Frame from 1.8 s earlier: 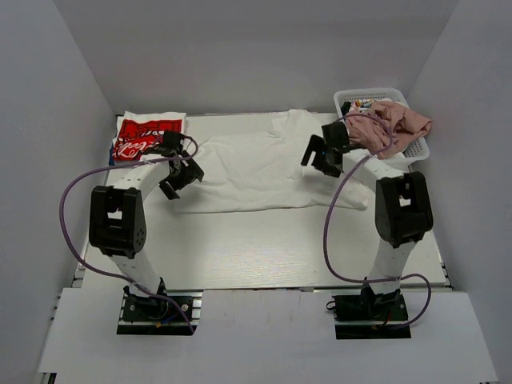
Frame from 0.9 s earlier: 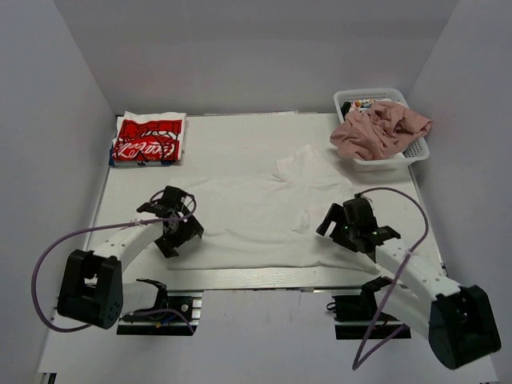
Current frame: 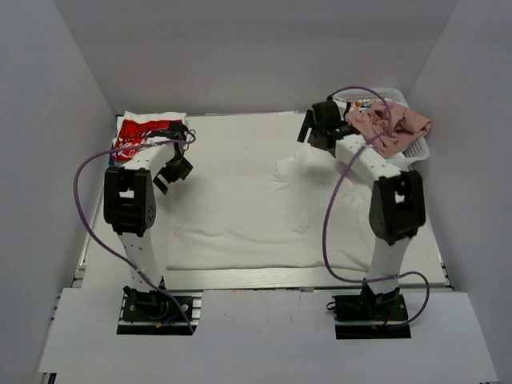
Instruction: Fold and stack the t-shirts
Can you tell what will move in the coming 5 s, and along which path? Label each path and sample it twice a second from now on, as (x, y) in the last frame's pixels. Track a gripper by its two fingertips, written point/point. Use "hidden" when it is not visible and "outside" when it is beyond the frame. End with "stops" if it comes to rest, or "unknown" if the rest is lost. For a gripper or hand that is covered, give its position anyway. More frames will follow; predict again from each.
white t-shirt with black print: (273, 217) (273, 217) (273, 217) (273, 217) (273, 217) (273, 218) (273, 218) (273, 219) (273, 223) (272, 233) (272, 234)
robot's left gripper: (164, 193)/(182, 178) (166, 186)/(183, 171) (171, 180)/(180, 172) (175, 181)/(175, 181) (174, 181)/(174, 181) (169, 190)/(179, 181) (170, 187)/(184, 175) (175, 181)/(175, 181) (170, 193)/(170, 193) (171, 211)/(171, 211) (161, 237)/(175, 223)
robot's right gripper: (305, 137)/(328, 144) (302, 143)/(324, 146) (300, 141)/(321, 144) (307, 146)/(310, 147) (313, 148)/(313, 148) (321, 158)/(321, 158) (319, 158)/(319, 158) (319, 160)/(319, 160) (331, 168)/(331, 168) (348, 204)/(348, 204) (346, 239)/(346, 239)

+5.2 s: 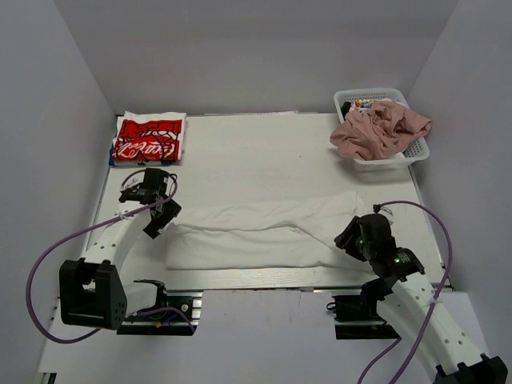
white t-shirt with black print: (272, 234) (272, 234) (268, 232) (257, 221) (252, 220) (253, 214) (259, 194) stops
robot's left gripper: (158, 233)/(174, 215) (181, 218)/(196, 204) (194, 239)/(208, 229) (196, 279)/(212, 271) (207, 262)/(224, 258) (220, 273)/(235, 275) (256, 245)/(273, 245) (210, 249)/(238, 245) (202, 260)/(227, 255) (219, 260)/(229, 257) (221, 264)/(232, 262)
robot's right gripper: (336, 238)/(348, 245) (325, 219)/(348, 229) (309, 206)/(331, 215) (278, 156)/(297, 162) (283, 169)/(305, 174) (278, 169)/(300, 173) (272, 134)/(291, 140) (280, 157)/(302, 159) (275, 253)/(297, 251) (270, 270)/(283, 269) (278, 272)/(278, 272)

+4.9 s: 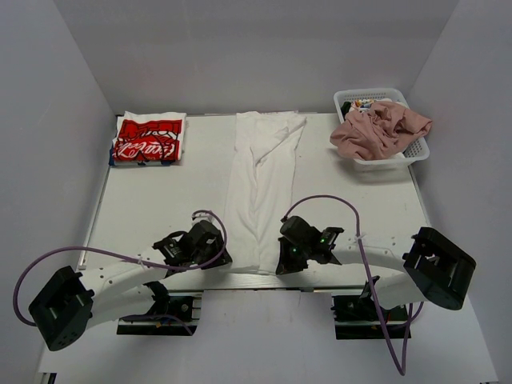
white t-shirt with black print: (261, 192) (261, 192) (261, 189) (263, 173) (264, 163) (264, 161) stops
robot's left gripper: (220, 263)/(231, 261) (225, 270)/(227, 269) (224, 260)/(224, 260) (232, 197)/(232, 197) (237, 162)/(237, 162) (223, 161)/(247, 156) (199, 204)/(224, 196) (194, 225)/(218, 215) (204, 199)/(228, 190) (217, 197)/(230, 192) (229, 193)/(229, 193)
robot's right gripper: (278, 272)/(278, 272) (278, 272)/(278, 272) (273, 254)/(273, 254) (283, 199)/(283, 199) (286, 169)/(286, 169) (276, 161)/(297, 166) (256, 175)/(277, 175) (239, 145)/(258, 147) (272, 174)/(293, 177) (275, 196)/(295, 200) (279, 203)/(280, 203)

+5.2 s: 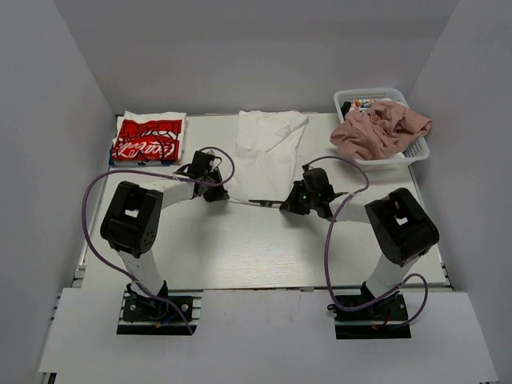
white t-shirt with black print: (266, 158) (264, 181) (264, 179) (264, 174) (265, 172) (266, 171) (261, 179) (250, 199) (248, 200) (250, 199) (245, 192)
robot's left gripper: (227, 197)/(227, 197) (224, 221)/(224, 221) (227, 170)/(227, 170) (241, 133)/(241, 133) (234, 141)/(255, 136) (237, 151)/(259, 146) (232, 185)/(253, 180) (216, 216)/(239, 211) (198, 213)/(223, 204) (213, 202)/(231, 196) (223, 186)/(223, 185)
robot's right gripper: (282, 208)/(282, 208) (287, 227)/(287, 227) (291, 191)/(291, 191) (299, 161)/(299, 161) (291, 150)/(305, 156) (284, 145)/(301, 154) (273, 188)/(286, 196) (278, 209)/(296, 210) (290, 195)/(310, 194) (292, 198)/(313, 197) (294, 198)/(315, 197)

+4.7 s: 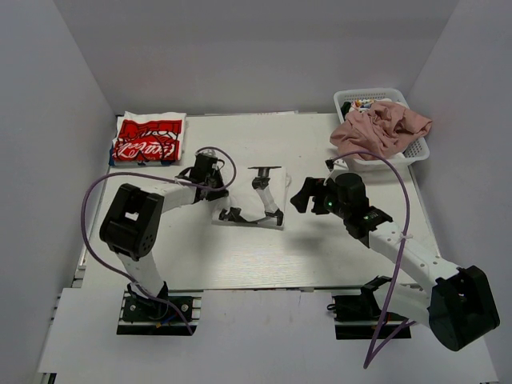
white t-shirt with black print: (251, 198) (239, 186) (194, 147) (179, 126) (166, 125) (156, 131) (146, 131) (135, 129) (128, 128) stops
folded red Coca-Cola t-shirt: (149, 138) (149, 138) (149, 138) (149, 138) (149, 138) (147, 138) (143, 137) (139, 137) stops
robot's left gripper: (225, 194)/(227, 193) (216, 168)/(217, 168) (185, 125)/(187, 125) (168, 101)/(170, 101) (151, 101)/(153, 102) (129, 122)/(131, 122) (117, 116)/(118, 116) (110, 124)/(112, 124) (91, 123)/(114, 116) (103, 128)/(127, 117) (198, 191)/(221, 183)
robot's right gripper: (292, 199)/(313, 198) (295, 197)/(317, 196) (300, 196)/(322, 195) (294, 199)/(316, 198) (290, 196)/(312, 194) (283, 189)/(305, 188) (282, 191)/(303, 190) (281, 190)/(302, 188) (280, 190)/(301, 190) (283, 188)/(304, 187) (294, 208)/(315, 207)

